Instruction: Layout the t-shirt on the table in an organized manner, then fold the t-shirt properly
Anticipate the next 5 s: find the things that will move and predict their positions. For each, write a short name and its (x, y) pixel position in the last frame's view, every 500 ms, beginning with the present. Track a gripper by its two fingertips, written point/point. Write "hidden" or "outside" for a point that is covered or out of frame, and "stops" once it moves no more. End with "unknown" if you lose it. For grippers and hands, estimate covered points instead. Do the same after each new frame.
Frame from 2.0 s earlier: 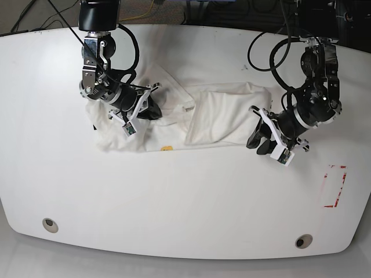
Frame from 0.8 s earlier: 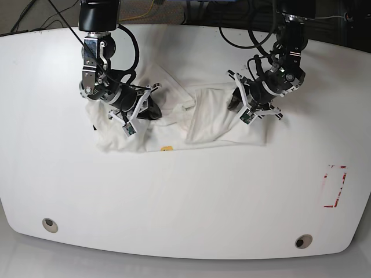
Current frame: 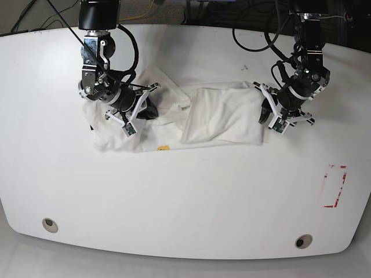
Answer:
white t-shirt: (173, 114) (166, 112) (163, 111) (163, 111) (163, 111) (163, 111) (164, 110) (166, 110) (167, 110) stops
robot's left gripper: (269, 130)/(262, 126) (260, 117)/(254, 112) (257, 123)/(250, 118) (243, 115)/(237, 110) (243, 116)/(237, 111) (244, 116)/(238, 111) (247, 116)/(241, 111) stops
robot's right gripper: (152, 114)/(149, 115) (145, 114)/(143, 115) (143, 115)/(141, 116) (143, 115)/(141, 116) (146, 116)/(143, 118) (144, 140)/(121, 149) (95, 145)/(75, 143) (82, 132)/(70, 126) (97, 129)/(85, 124) (113, 127)/(101, 123) (119, 128)/(108, 125)

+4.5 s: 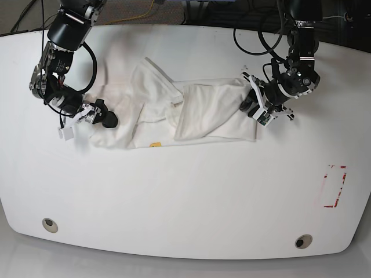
white t-shirt: (168, 110) (169, 111) (169, 112) (176, 113) (187, 113) (198, 113) (212, 112) (215, 112) (217, 108) (219, 107) (223, 106)
robot's left gripper: (249, 116)/(243, 111) (249, 116)/(243, 111) (249, 116)/(243, 111) (249, 116)/(243, 111) (249, 116)/(243, 111) (249, 116)/(243, 111) (249, 116)/(243, 111) (249, 116)/(243, 111) (250, 116)/(244, 111) (250, 116)/(244, 111) (267, 123)/(261, 117)
robot's right gripper: (113, 127)/(101, 123) (119, 128)/(108, 125) (109, 128)/(107, 127) (109, 138)/(108, 138) (135, 134)/(134, 134) (171, 138)/(170, 138) (205, 136)/(204, 137) (216, 134)/(215, 135) (225, 128)/(224, 128) (243, 134)/(228, 140) (238, 152)/(221, 161)

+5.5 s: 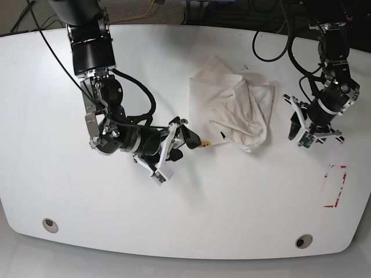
white t-shirt: (231, 107) (232, 107) (241, 104) (252, 101) (259, 98) (263, 96) stops
robot's left gripper: (298, 146)/(291, 141) (327, 159)/(319, 156) (334, 157)/(326, 154) (338, 150)/(330, 148) (337, 150)/(329, 147) (337, 150)/(329, 147) (299, 158)/(291, 154) (266, 130)/(259, 125) (252, 109)/(245, 104) (277, 112)/(270, 107) (302, 113)/(295, 109)
robot's right gripper: (200, 146)/(184, 156) (199, 128)/(197, 130) (203, 128)/(202, 129) (242, 116)/(241, 117) (263, 113)/(263, 114) (279, 130)/(278, 131) (253, 141)/(252, 142) (223, 136)/(222, 137) (222, 131)/(221, 132) (222, 131)/(221, 132) (224, 129)/(223, 129)

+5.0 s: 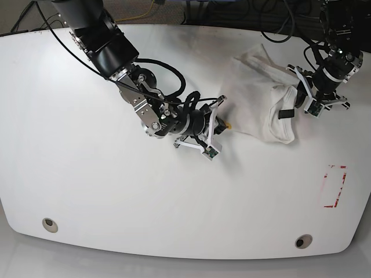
white t-shirt: (264, 97) (266, 97) (266, 97) (268, 97) (272, 97) (291, 101) (291, 101) (291, 101) (291, 101) (291, 101) (283, 104)
robot's left gripper: (302, 113)/(295, 109) (316, 132)/(308, 128) (267, 116)/(260, 111) (271, 107)/(264, 101) (302, 108)/(295, 103) (323, 124)/(316, 119) (313, 125)/(306, 121) (328, 113)/(320, 111) (310, 113)/(301, 111) (330, 100)/(322, 100) (321, 98)/(313, 99)
robot's right gripper: (224, 129)/(223, 129) (237, 132)/(236, 133) (237, 131)/(236, 132) (230, 128)/(229, 128) (222, 118)/(221, 119) (220, 116)/(219, 116) (247, 122)/(246, 122) (264, 128)/(263, 129) (249, 127)/(248, 128) (247, 121)/(246, 122) (240, 119)/(239, 120)

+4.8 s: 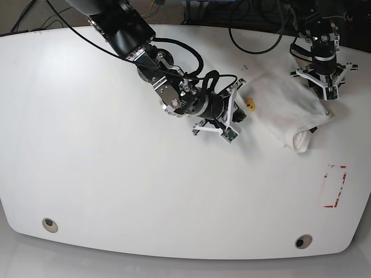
white t-shirt: (291, 101) (271, 108) (254, 115) (251, 114) (247, 114) (248, 113) (252, 112) stops
robot's left gripper: (331, 99)/(323, 100) (315, 108)/(308, 109) (277, 118)/(270, 117) (282, 121)/(274, 119) (280, 125)/(272, 123) (275, 119)/(268, 116) (276, 127)/(269, 125) (279, 134)/(272, 131) (270, 145)/(263, 141) (232, 137)/(225, 131) (237, 150)/(228, 146)
robot's right gripper: (243, 118)/(242, 119) (234, 118)/(233, 119) (226, 120)/(225, 121) (216, 142)/(215, 143) (215, 141)/(213, 142) (212, 127)/(211, 128) (214, 106)/(213, 107) (218, 107)/(217, 108) (206, 136)/(205, 137) (188, 146)/(187, 147) (164, 152)/(163, 152)

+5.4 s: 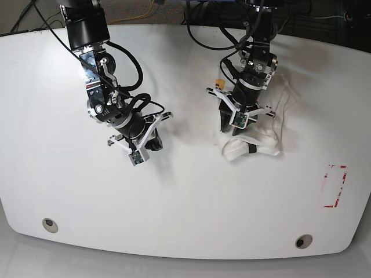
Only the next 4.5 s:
white t-shirt: (254, 112) (279, 109) (303, 107) (323, 104) (323, 104) (323, 104) (330, 108) (343, 112) (348, 113) (348, 113)
robot's left gripper: (234, 136)/(226, 133) (256, 129)/(248, 127) (298, 125)/(290, 123) (313, 137)/(305, 135) (283, 134)/(275, 132) (284, 111)/(276, 110) (303, 96)/(296, 95) (339, 95)/(332, 95) (313, 107)/(306, 106) (309, 133)/(302, 133)
robot's right gripper: (160, 150)/(159, 150) (159, 145)/(158, 146) (157, 144)/(156, 144) (158, 144)/(157, 145) (158, 145)/(157, 145) (159, 143)/(157, 144) (160, 143)/(159, 144) (160, 142)/(159, 142) (161, 140)/(160, 140) (162, 136)/(161, 136)

